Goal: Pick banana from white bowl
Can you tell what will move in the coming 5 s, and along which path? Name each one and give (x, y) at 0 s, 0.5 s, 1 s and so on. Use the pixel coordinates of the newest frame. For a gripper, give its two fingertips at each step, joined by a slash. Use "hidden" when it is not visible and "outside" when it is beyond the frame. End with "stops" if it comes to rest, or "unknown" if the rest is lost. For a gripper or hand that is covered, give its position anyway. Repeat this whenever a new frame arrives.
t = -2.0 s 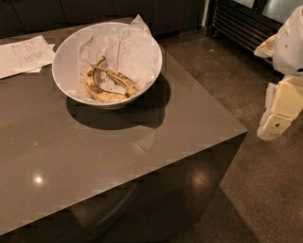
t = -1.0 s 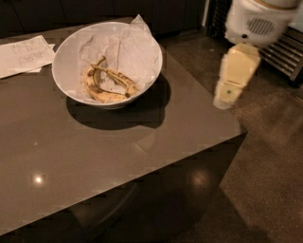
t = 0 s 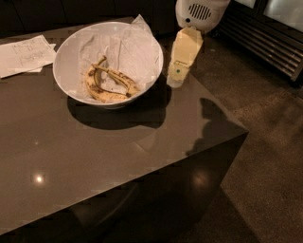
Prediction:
robot gripper with yellow fingers: (174, 85)/(186, 27) (152, 75)/(163, 25) (136, 71)/(147, 29) (124, 70)/(134, 36) (121, 76)/(131, 49) (120, 81)/(130, 59) (121, 86)/(131, 68) (121, 87)/(130, 70) (121, 88)/(130, 73) stops

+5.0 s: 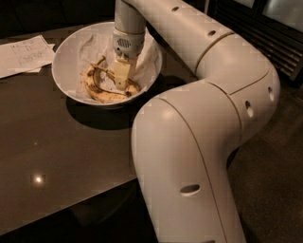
brown-spotted banana: (120, 80) (121, 80) (121, 80) (121, 80) (121, 80) (120, 81) (119, 81) (119, 79) (119, 78) (114, 72) (111, 70)
robot gripper with yellow fingers: (120, 89)/(129, 73) (121, 89)/(129, 74) (121, 90)/(129, 75) (122, 89)/(128, 77) (123, 88)/(127, 78) (122, 86)/(125, 78) (121, 84)/(124, 76) (120, 83)/(123, 75) (120, 82)/(122, 73) (115, 76)/(118, 68) (111, 75)/(113, 66)

